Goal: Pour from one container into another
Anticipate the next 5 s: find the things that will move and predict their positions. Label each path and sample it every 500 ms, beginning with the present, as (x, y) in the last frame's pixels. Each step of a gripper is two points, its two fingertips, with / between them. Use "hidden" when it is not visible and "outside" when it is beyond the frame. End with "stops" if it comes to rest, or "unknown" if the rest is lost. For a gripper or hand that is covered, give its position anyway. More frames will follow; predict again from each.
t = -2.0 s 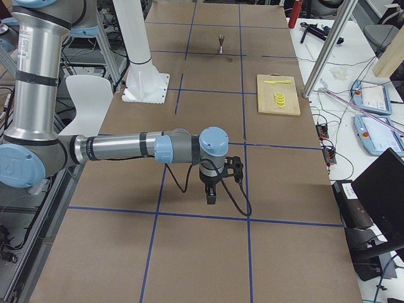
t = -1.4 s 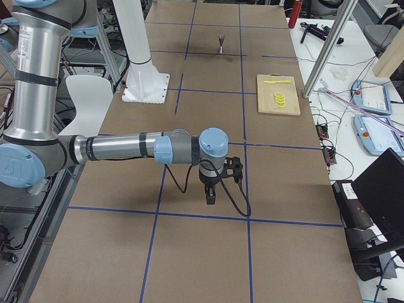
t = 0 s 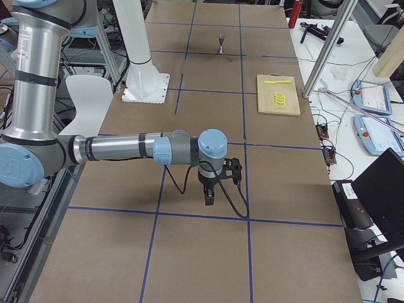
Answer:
robot's left gripper: outside/(219, 3) outside/(220, 3) outside/(221, 2) outside/(224, 3) (232, 8)/(227, 13) (227, 16)/(222, 22) (225, 21)/(221, 26) (223, 21)/(219, 27) (217, 28)/(214, 33) (212, 35)/(208, 41) (211, 39)/(208, 46)
robot's right gripper: (206, 180)/(208, 201) (206, 180)/(208, 201) (206, 180)/(208, 201) (207, 179)/(208, 200) (207, 178)/(208, 199) (207, 176)/(208, 197) (207, 174)/(209, 195) (205, 171)/(207, 192) stops

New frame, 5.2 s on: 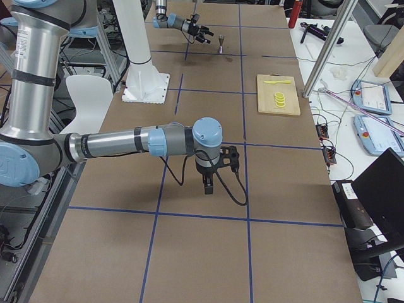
robot's left gripper: (211, 40)/(208, 47) (211, 42)/(209, 49) (213, 43)/(211, 50) (217, 45)/(215, 51) (221, 46)/(219, 53) stops

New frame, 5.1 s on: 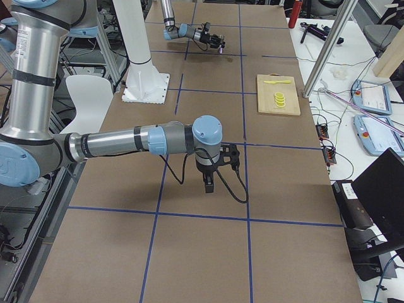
robot's left gripper: (222, 48)/(222, 51) (222, 48)/(222, 51) (222, 49)/(221, 51) (221, 48)/(221, 49) (221, 45)/(220, 47) (221, 50)/(220, 51) (221, 54)/(220, 56) stops
robot's right gripper: (206, 169)/(208, 189) (206, 168)/(208, 189) (206, 168)/(208, 189) (206, 168)/(208, 189) (208, 164)/(211, 184) (214, 149)/(221, 167) (213, 132)/(218, 149) (210, 128)/(213, 144) (211, 127)/(213, 142) (205, 129)/(206, 143) (204, 131)/(204, 144)

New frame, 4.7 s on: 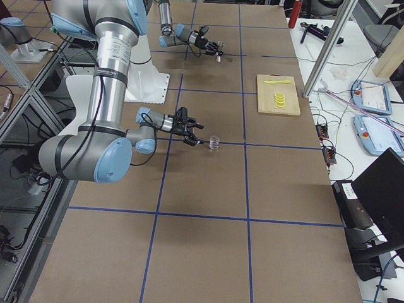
small clear glass cup: (214, 143) (214, 143) (214, 143) (214, 143) (214, 143) (214, 141) (214, 139) (215, 138) (215, 134) (215, 130) (215, 125)
robot's left gripper: (221, 57)/(220, 59) (221, 57)/(220, 59) (221, 57)/(219, 59) (221, 57)/(220, 59) (221, 57)/(219, 58) (221, 57)/(220, 58) (221, 57)/(220, 58) (220, 57)/(219, 59) (216, 62)/(215, 63) stops
robot's right gripper: (204, 129)/(204, 143) (204, 131)/(205, 144) (208, 133)/(208, 146) (212, 138)/(212, 151) (215, 139)/(215, 151) (216, 139)/(216, 151) (217, 142)/(217, 149) (218, 137)/(218, 144) (218, 127)/(220, 134) stops

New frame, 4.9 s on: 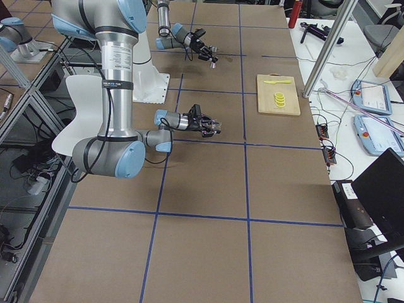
steel jigger: (213, 57) (216, 58) (216, 62) (215, 67) (213, 70) (212, 72) (211, 74) (210, 76) stops
small clear glass cup: (215, 126) (215, 118) (213, 98) (212, 77) (212, 64) (212, 61) (212, 59) (212, 56) (212, 57) stops
robot's left gripper: (215, 64)/(214, 66) (218, 65)/(216, 66) (218, 70)/(216, 71) (217, 74)/(215, 75) (215, 76)/(213, 78) (212, 79)/(210, 81) (212, 81)/(209, 83) (211, 83)/(209, 85) stops
robot's right gripper: (219, 125)/(220, 132) (218, 117)/(220, 123) (216, 97)/(218, 103) (213, 76)/(215, 82) (213, 65)/(215, 71) (212, 60)/(215, 65) (213, 58)/(216, 62) (214, 57)/(216, 60) (214, 59)/(216, 62) (214, 62)/(216, 64) (214, 64)/(216, 65)

